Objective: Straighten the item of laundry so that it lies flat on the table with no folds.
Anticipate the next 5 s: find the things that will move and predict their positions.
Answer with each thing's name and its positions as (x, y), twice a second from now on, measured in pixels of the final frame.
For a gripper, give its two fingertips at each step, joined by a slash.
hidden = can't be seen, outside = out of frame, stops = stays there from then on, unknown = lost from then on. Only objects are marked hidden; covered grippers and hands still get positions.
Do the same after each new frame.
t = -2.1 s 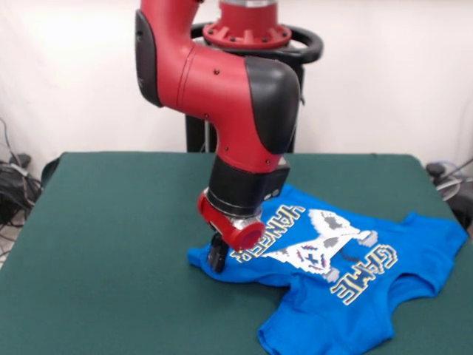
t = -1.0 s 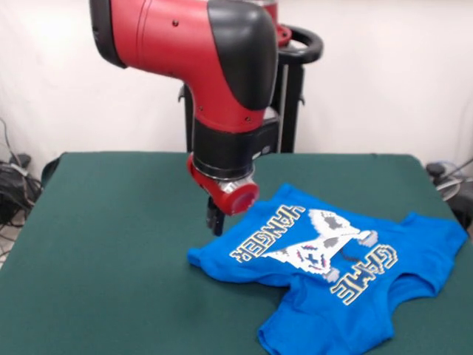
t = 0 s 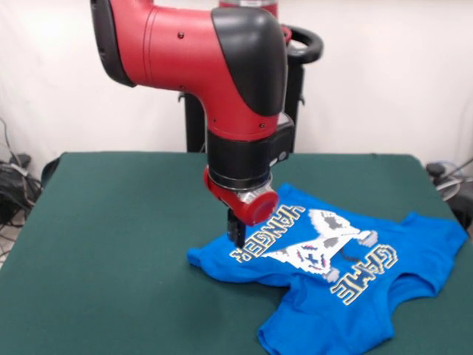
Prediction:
gripper: (238, 242)/(238, 242) (236, 243)/(236, 243) (231, 250)/(231, 250) (232, 260)/(232, 260) (235, 263)/(235, 263) (232, 273)/(232, 273) (231, 279)/(231, 279) (224, 277)/(224, 277) (212, 273)/(212, 273) (229, 265)/(229, 265) (259, 258)/(259, 258)

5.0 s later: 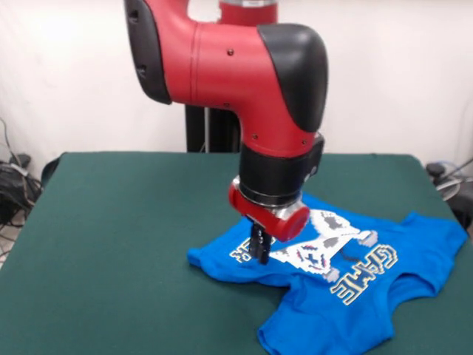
gripper: (259, 258)/(259, 258) (270, 264)/(270, 264) (272, 266)/(272, 266) (278, 263)/(278, 263) (274, 252)/(274, 252) (276, 254)/(276, 254) (272, 266)/(272, 266) (265, 254)/(265, 254) (247, 246)/(247, 246) (246, 260)/(246, 260) (244, 259)/(244, 259)

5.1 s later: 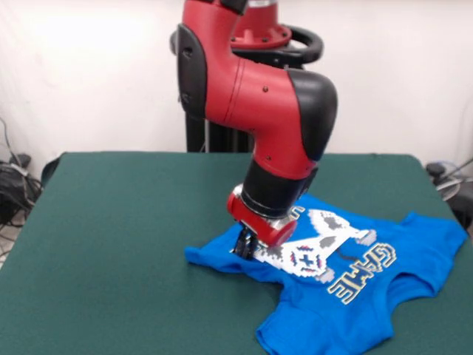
blue printed T-shirt: (330, 266) (324, 264) (318, 263) (311, 263) (305, 263) (287, 262) stops
gripper: (243, 259)/(243, 259) (230, 249)/(230, 249) (205, 241)/(205, 241) (189, 241)/(189, 241) (181, 240)/(181, 240) (160, 233)/(160, 233) (139, 223)/(139, 223) (112, 217)/(112, 217) (121, 188)/(121, 188) (165, 195)/(165, 195) (173, 201)/(173, 201)

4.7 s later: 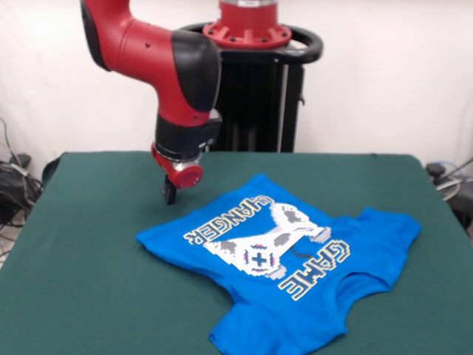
gripper: (171, 200)/(171, 200) (173, 201)/(173, 201) (193, 205)/(193, 205) (239, 207)/(239, 207) (248, 202)/(248, 202) (270, 209)/(270, 209) stops

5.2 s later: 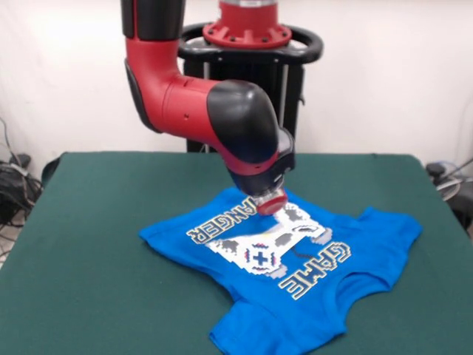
blue printed T-shirt: (285, 262) (288, 247) (293, 225) (293, 224) (293, 224) (293, 224) (293, 224) (293, 224) (293, 226) stops
gripper: (271, 207)/(271, 207) (277, 193)/(277, 193) (296, 141)/(296, 141) (279, 147)/(279, 147) (268, 150)/(268, 150) (269, 143)/(269, 143) (277, 136)/(277, 136) (257, 182)/(257, 182) (248, 202)/(248, 202) (247, 202)/(247, 202) (243, 202)/(243, 202)

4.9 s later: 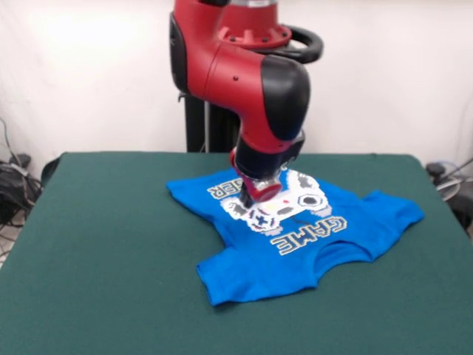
blue printed T-shirt: (292, 226) (278, 230) (271, 232) stops
gripper: (245, 202)/(245, 202) (230, 208)/(230, 208) (211, 218)/(211, 218) (211, 218)/(211, 218) (211, 218)/(211, 218) (211, 218)/(211, 218) (207, 217)/(207, 217) (206, 218)/(206, 218) (210, 219)/(210, 219) (210, 216)/(210, 216) (208, 201)/(208, 201)

